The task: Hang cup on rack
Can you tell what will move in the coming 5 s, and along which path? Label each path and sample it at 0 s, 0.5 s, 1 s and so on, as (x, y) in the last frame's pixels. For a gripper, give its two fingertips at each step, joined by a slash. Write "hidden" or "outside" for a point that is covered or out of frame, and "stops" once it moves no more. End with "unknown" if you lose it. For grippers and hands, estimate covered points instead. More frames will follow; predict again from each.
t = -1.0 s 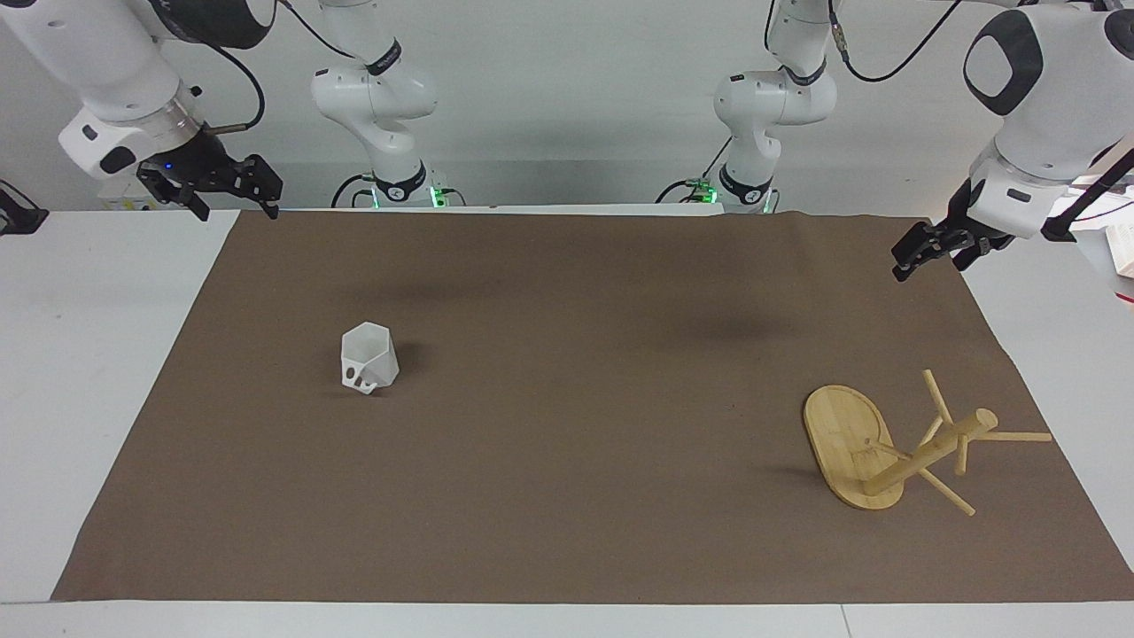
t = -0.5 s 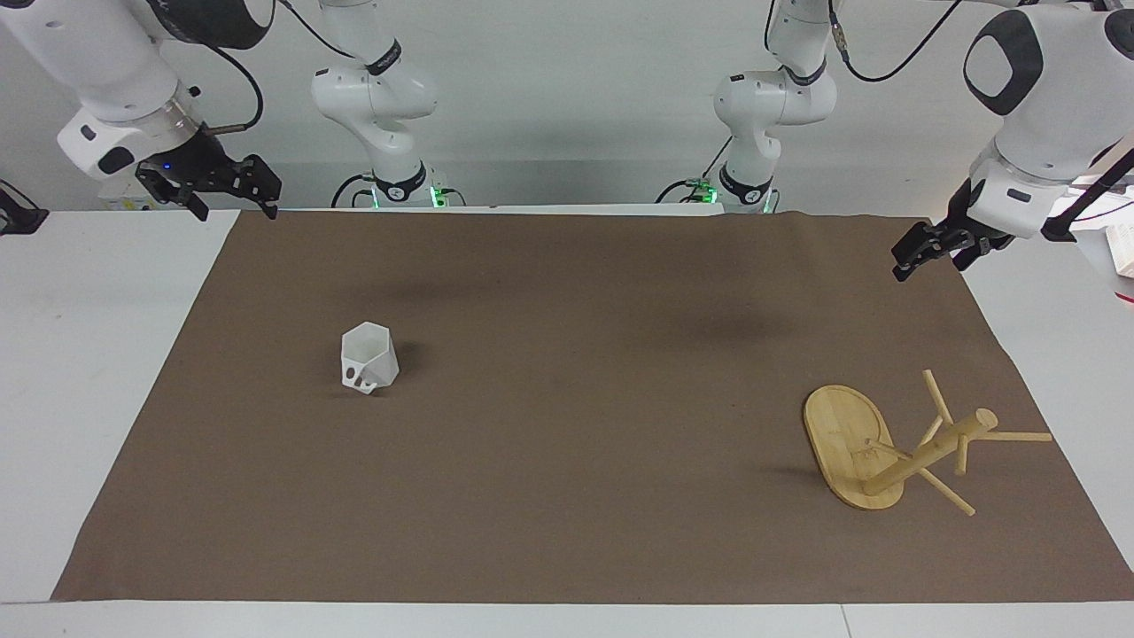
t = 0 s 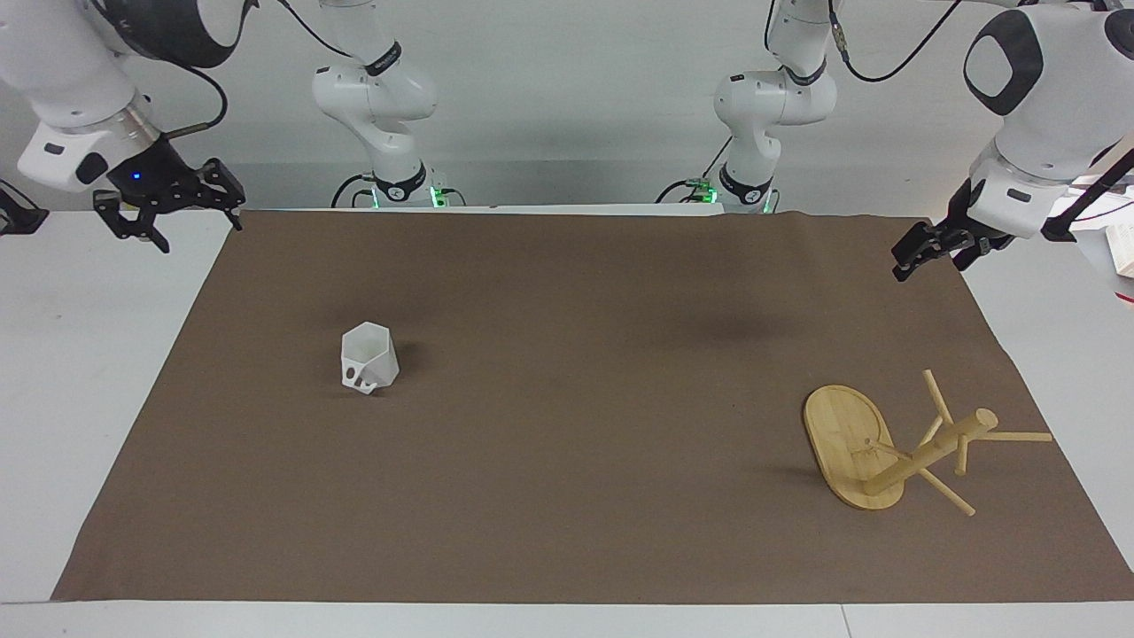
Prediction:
white faceted cup: (369, 358) (369, 358) (369, 358) (369, 358) (369, 358) (374, 360) (389, 356) (464, 334) (561, 296) (580, 292) (588, 292)
robot's left gripper: (902, 275)/(958, 265) (902, 275)/(958, 265) (902, 275)/(958, 265) (902, 275)/(957, 265) (900, 275)/(956, 265) (898, 275)/(954, 265) (896, 275)/(952, 265) (833, 276)/(890, 268) (691, 278)/(746, 268) (616, 290)/(665, 277) (591, 286)/(636, 273)
robot's right gripper: (167, 249)/(233, 227) (191, 332)/(229, 285) (309, 363)/(329, 318) (337, 375)/(358, 332) (355, 383)/(376, 340) (383, 384)/(404, 343) (390, 380)/(407, 347) (471, 361)/(482, 322) (579, 318)/(589, 279) (593, 314)/(603, 275) (591, 316)/(601, 277)

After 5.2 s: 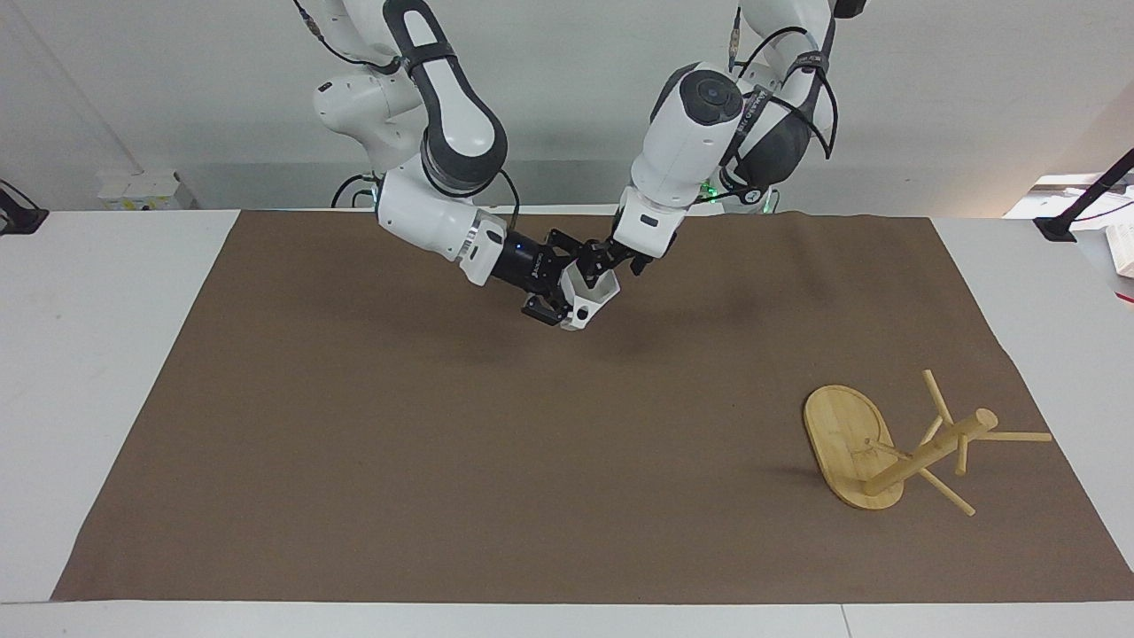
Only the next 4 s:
white faceted cup: (588, 292) (588, 291) (593, 300) (657, 338) (748, 385) (818, 417) (861, 425) (871, 448) (873, 457)
robot's left gripper: (591, 286)/(630, 274) (609, 290)/(612, 289) (608, 290)/(610, 289) (678, 325)/(680, 324) (805, 380)/(806, 379) (844, 398)/(844, 396) (885, 401)/(886, 399) (890, 405)/(903, 386) (909, 333)/(943, 311)
robot's right gripper: (591, 316)/(601, 278) (590, 316)/(601, 278) (582, 322)/(596, 276) (472, 344)/(485, 296) (276, 336)/(301, 287) (215, 271)/(270, 233) (199, 220)/(265, 212) stops

